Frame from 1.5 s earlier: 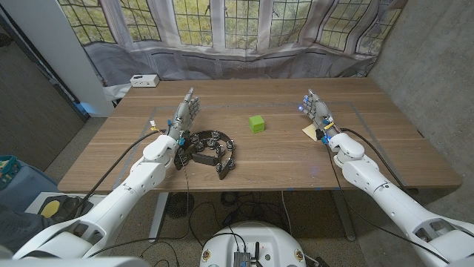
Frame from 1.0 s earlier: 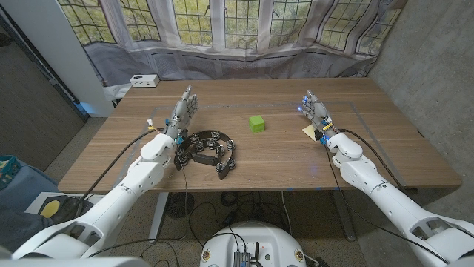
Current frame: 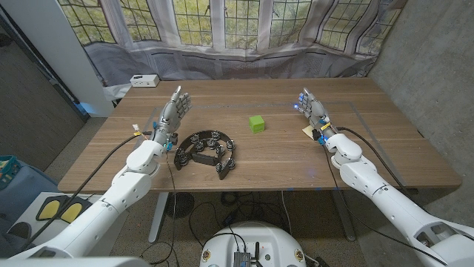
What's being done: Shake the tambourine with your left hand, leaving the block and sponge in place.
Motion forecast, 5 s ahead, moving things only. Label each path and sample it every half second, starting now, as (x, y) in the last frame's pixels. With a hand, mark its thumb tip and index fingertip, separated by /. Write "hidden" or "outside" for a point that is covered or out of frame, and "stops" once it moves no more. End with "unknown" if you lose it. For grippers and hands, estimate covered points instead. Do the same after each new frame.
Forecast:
left robot hand: (180, 86)/(187, 93) (181, 91)/(188, 97) (181, 96)/(188, 101) (182, 100)/(189, 104) (183, 103)/(190, 106) (184, 105)/(192, 107) (182, 109)/(191, 110) (183, 112)/(188, 111) (185, 114)/(183, 108) (184, 116)/(179, 107) (187, 120)/(179, 107)
right robot hand: (304, 88)/(301, 95) (305, 89)/(301, 95) (305, 89)/(301, 94) (307, 89)/(302, 94) (310, 88)/(305, 93) (313, 87)/(308, 92) (317, 85)/(311, 91) (321, 83)/(315, 88) stops

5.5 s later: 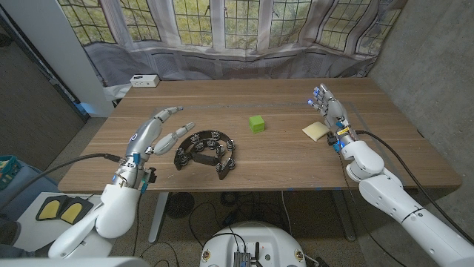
left robot hand: (194, 124)/(183, 108) (196, 127)/(184, 109) (196, 136)/(189, 114) (192, 145)/(192, 122) (188, 152)/(193, 130) (187, 158)/(198, 138) (190, 159)/(202, 141) (193, 160)/(205, 144) (197, 162)/(207, 146) (199, 163)/(209, 148) (199, 164)/(210, 150)

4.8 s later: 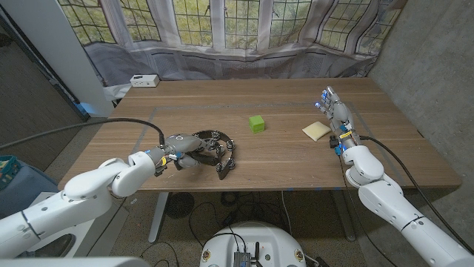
black tambourine: (206, 152) (206, 152) (206, 152) (206, 152) (205, 151) (203, 151) (201, 149) (199, 142) (199, 132) (200, 118) (203, 104)
left robot hand: (199, 164)/(210, 149) (200, 165)/(210, 150) (202, 165)/(211, 152) (203, 166)/(211, 153) (203, 164)/(211, 152) (202, 163)/(210, 150) (200, 160)/(208, 148) (197, 152)/(206, 140) (196, 143)/(205, 131) (197, 131)/(206, 119) (200, 117)/(208, 106)

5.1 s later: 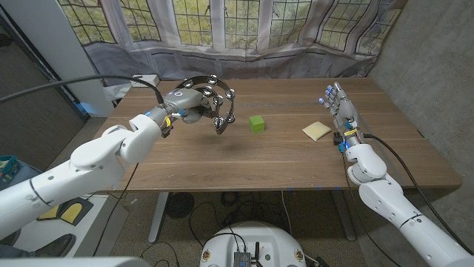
black tambourine: (204, 102) (216, 91) (228, 88) (238, 85) (204, 59) (156, 51) (115, 57) (116, 47) (190, 35) (232, 73) (240, 84)
left robot hand: (201, 114)/(209, 103) (212, 105)/(220, 94) (224, 102)/(233, 91) (236, 99)/(240, 88) (207, 75)/(207, 63) (167, 63)/(159, 56) (129, 62)/(115, 63) (131, 54)/(116, 55) (197, 52)/(191, 40) (230, 85)/(234, 74) (237, 95)/(242, 84)
right robot hand: (336, 83)/(329, 88) (337, 82)/(330, 87) (336, 82)/(329, 88) (336, 82)/(329, 87) (333, 83)/(326, 88) (328, 84)/(322, 90) stops

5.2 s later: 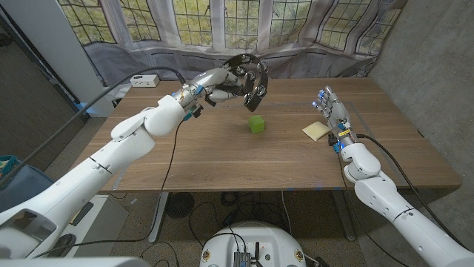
black tambourine: (239, 82) (195, 39) (128, 47) (91, 72) (122, 49) (210, 47) (231, 88) (222, 79) (188, 49) (121, 44) (93, 63)
left robot hand: (237, 94)/(242, 82) (199, 60)/(195, 45) (144, 59)/(130, 56) (103, 72)/(87, 78) (136, 58)/(122, 56) (213, 64)/(211, 52) (227, 99)/(236, 88) (220, 93)/(226, 82) (195, 66)/(191, 56) (138, 55)/(123, 53) (108, 65)/(92, 70)

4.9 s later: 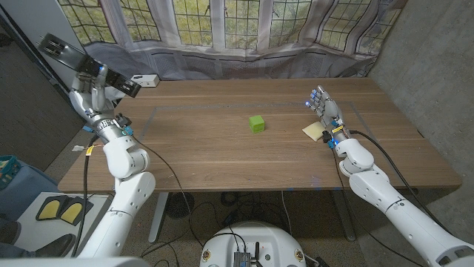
black tambourine: (90, 65) (103, 56) (171, 43) (207, 63) (218, 77) (217, 83) (210, 88) (199, 94) (189, 101) (182, 108) (176, 114)
left robot hand: (104, 67)/(87, 73) (119, 62)/(104, 62) (179, 59)/(171, 47) (208, 78)/(209, 65) (217, 90)/(222, 79) (215, 96)/(222, 84) (208, 100)/(215, 90) (198, 105)/(205, 95) (189, 112)/(197, 101) (182, 118)/(190, 108) (176, 124)/(184, 114)

